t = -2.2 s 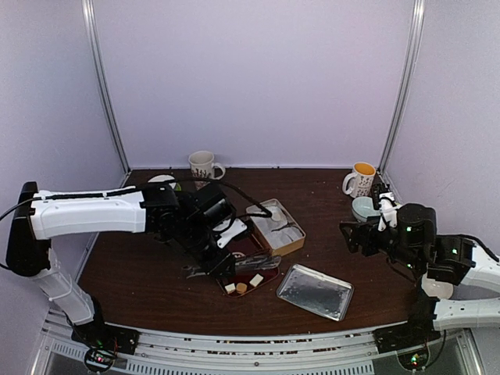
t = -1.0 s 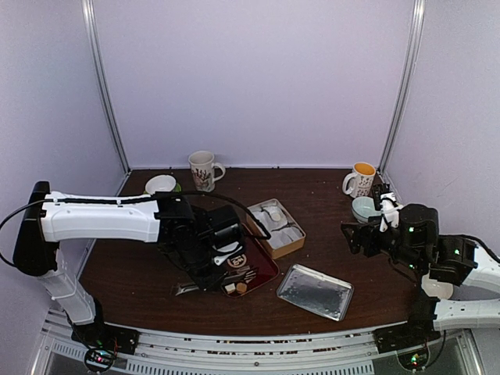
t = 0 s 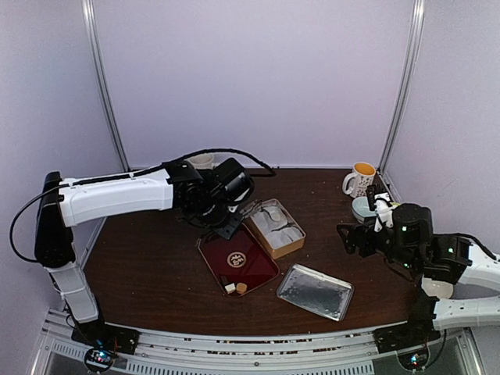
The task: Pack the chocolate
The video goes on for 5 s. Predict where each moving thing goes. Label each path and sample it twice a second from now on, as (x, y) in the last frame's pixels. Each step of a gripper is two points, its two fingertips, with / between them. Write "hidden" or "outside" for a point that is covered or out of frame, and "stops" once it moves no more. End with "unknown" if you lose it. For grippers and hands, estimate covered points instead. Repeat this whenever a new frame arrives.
metal tongs: (230, 223) (237, 220) (237, 226) (237, 226) (234, 222) (224, 226) (211, 247) (195, 274) (188, 279) (191, 281) (191, 282)
robot's left gripper: (225, 223)/(233, 229) (233, 220)/(241, 225) (232, 227)/(240, 233) (230, 227)/(242, 235) (227, 219)/(239, 226) (209, 224)/(220, 233) (205, 255)/(213, 268) (187, 271)/(194, 286) (180, 273)/(186, 288) (184, 275)/(190, 290) (184, 277)/(190, 291)

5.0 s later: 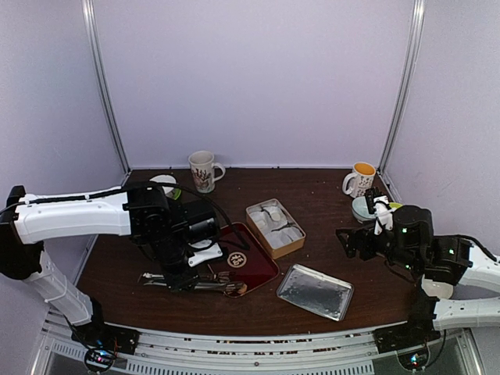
metal tongs: (191, 282) (191, 281) (194, 285) (192, 276) (192, 269) (185, 268) (179, 272) (181, 277) (185, 274) (188, 273) (193, 271)
robot's left gripper: (184, 277)/(190, 291) (184, 277)/(189, 290) (186, 281)/(190, 294) (187, 271)/(191, 280) (189, 266)/(194, 277) (177, 264)/(182, 274) (174, 272)/(178, 281) (177, 277)/(181, 286) (181, 271)/(184, 280) (184, 270)/(188, 279) (192, 270)/(195, 278)

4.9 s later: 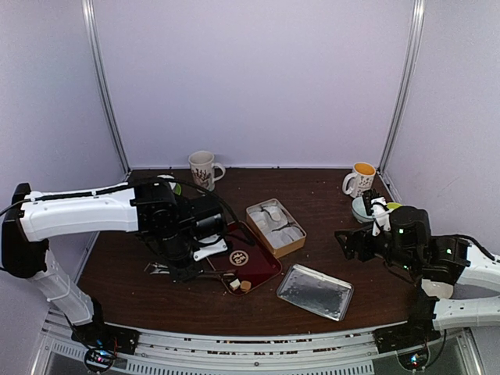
metal tongs: (191, 272) (199, 269) (197, 272) (198, 280) (204, 271) (202, 255) (199, 258) (196, 262) (194, 267) (202, 261) (236, 238)
white chocolate piece: (234, 284) (235, 285) (235, 285) (236, 285) (237, 275) (228, 266) (227, 266) (227, 266) (227, 266) (237, 257) (271, 229)
round caramel-coloured chocolate: (245, 286) (245, 286) (245, 286) (247, 285) (251, 278) stops
robot's left gripper: (188, 270)/(192, 279) (198, 267)/(201, 275) (195, 267)/(198, 274) (194, 281)/(197, 287) (199, 271)/(202, 279) (195, 252)/(202, 263) (191, 253)/(200, 267) (188, 261)/(196, 273) (189, 266)/(195, 276) (195, 264)/(199, 270) (230, 235)/(235, 240)

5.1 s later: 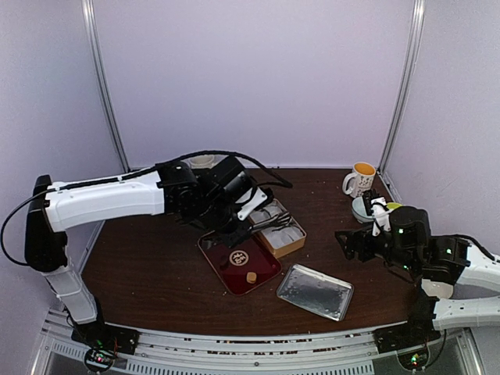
metal tongs: (247, 230) (256, 233) (262, 235) (262, 241) (244, 241) (234, 253) (226, 267) (218, 279) (215, 280) (211, 279) (224, 261)
white chocolate piece: (282, 220) (287, 222) (291, 224) (291, 229) stops
round caramel-coloured chocolate: (252, 277) (252, 277) (252, 277) (252, 277) (252, 277) (252, 277) (252, 277) (252, 277) (249, 275) (246, 271) (259, 249)
robot's left gripper: (243, 230)/(247, 236) (255, 231)/(260, 236) (258, 234)/(263, 239) (256, 238)/(265, 245) (239, 241)/(248, 250) (211, 259)/(221, 269) (208, 267)/(217, 277) (209, 274)/(219, 286) (207, 277)/(216, 289) (204, 277)/(210, 286) (208, 268)/(214, 276)

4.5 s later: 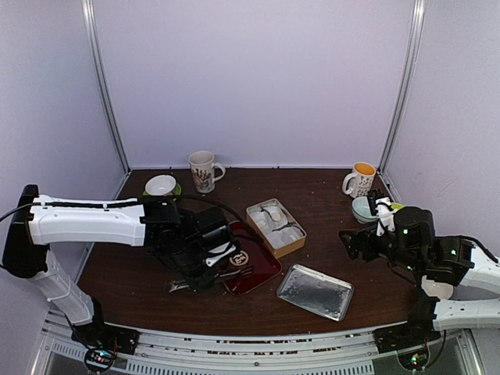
metal tongs: (211, 279) (224, 261) (237, 243) (249, 243) (252, 243) (250, 243) (242, 249) (234, 254) (237, 262) (237, 271) (237, 273)
round caramel-coloured chocolate: (246, 271) (259, 249) (272, 227) (280, 228) (281, 242) stops
robot's left gripper: (204, 277)/(210, 286) (208, 268)/(214, 276) (229, 242)/(236, 249) (241, 241)/(249, 249) (243, 244)/(251, 251) (243, 244)/(250, 251) (228, 250)/(237, 254) (223, 259)/(233, 261) (230, 267)/(241, 267) (223, 271)/(249, 271) (198, 270)/(211, 268)
robot's right gripper: (340, 233)/(367, 225) (340, 234)/(366, 225) (339, 233)/(366, 225) (339, 233)/(366, 225) (340, 233)/(366, 225) (340, 233)/(366, 225) (339, 234)/(366, 226) (337, 236)/(364, 227) (336, 237)/(363, 228) (334, 240)/(360, 230) (329, 244)/(355, 234)

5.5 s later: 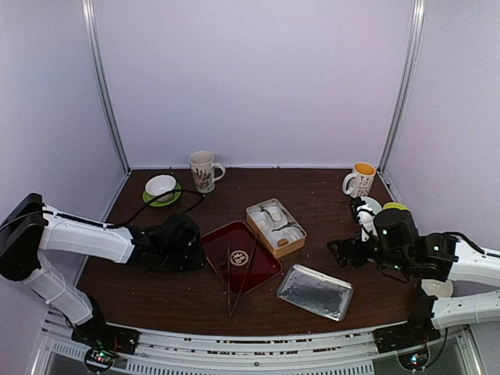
metal tongs: (237, 273) (237, 273) (237, 273) (221, 272) (209, 271) stops
dark red tray: (240, 258) (240, 258) (240, 258) (219, 257) (206, 256) stops
tin lid with bear print: (315, 292) (315, 292) (315, 292) (315, 292) (315, 292) (315, 292) (314, 289) (301, 249) (274, 209) (264, 189) (259, 180)
robot's left gripper: (200, 259)/(205, 258) (221, 246)/(222, 246) (213, 255)/(213, 255) (180, 254)/(180, 254) (165, 248)/(165, 248) (167, 228)/(171, 227) (156, 220)/(165, 219) (173, 214)/(190, 212) (227, 209)/(234, 211) (247, 192)/(244, 194) (255, 194)/(250, 194)
robot's right gripper: (329, 244)/(355, 234) (329, 244)/(355, 234) (328, 246)/(354, 236) (313, 288)/(330, 274) (302, 310)/(311, 298) (301, 313)/(307, 305) (300, 302)/(301, 301) (291, 251)/(291, 251) (274, 197)/(274, 197) (276, 174)/(276, 174) (274, 164)/(273, 164)

